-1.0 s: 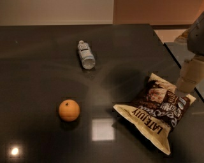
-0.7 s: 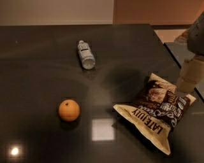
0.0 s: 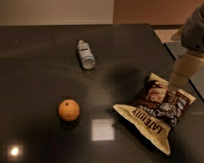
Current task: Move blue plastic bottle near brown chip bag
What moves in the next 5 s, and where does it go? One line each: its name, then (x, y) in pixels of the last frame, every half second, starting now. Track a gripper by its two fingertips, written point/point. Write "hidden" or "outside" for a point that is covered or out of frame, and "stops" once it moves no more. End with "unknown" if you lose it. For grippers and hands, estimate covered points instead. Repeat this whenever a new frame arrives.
robot gripper: (172, 89)/(172, 39) (148, 77)/(158, 36) (124, 64)/(145, 34) (105, 53)/(135, 32) (98, 49)/(132, 30) (92, 46)/(130, 30) (90, 46)/(127, 30) (83, 47)/(119, 33) (76, 53)/(112, 39) (71, 57)/(107, 44) (73, 61)/(105, 49)

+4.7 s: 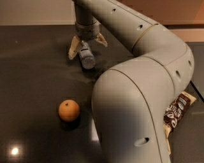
blue plastic bottle: (86, 55) (86, 55) (86, 55) (87, 55) (90, 55) (97, 57) (106, 62) (114, 67) (120, 70) (125, 73) (127, 73)
robot gripper: (71, 59)/(106, 46) (73, 62)/(104, 51) (81, 63)/(97, 57) (82, 63)/(96, 57) (86, 62)/(99, 56) (94, 63)/(106, 57) (105, 69)/(117, 62) (114, 74)/(127, 67) (120, 78)/(133, 70) (126, 80)/(139, 73) (127, 81)/(141, 73)

